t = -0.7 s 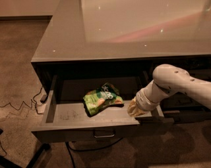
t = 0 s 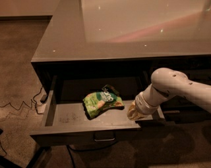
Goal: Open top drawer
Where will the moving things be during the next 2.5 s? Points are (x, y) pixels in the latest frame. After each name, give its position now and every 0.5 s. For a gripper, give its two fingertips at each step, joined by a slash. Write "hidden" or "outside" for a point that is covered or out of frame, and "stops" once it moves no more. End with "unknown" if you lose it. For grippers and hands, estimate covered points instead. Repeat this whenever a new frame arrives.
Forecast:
gray drawer: (103, 112) (103, 115) (104, 117) stops
green chip bag: (103, 101) (103, 105) (103, 107) (104, 109) stops
robot gripper: (128, 115)/(130, 118) (132, 119)/(133, 123) (133, 122)/(135, 126) (132, 122)/(135, 128) (131, 118)/(136, 130) (130, 115)/(136, 131)

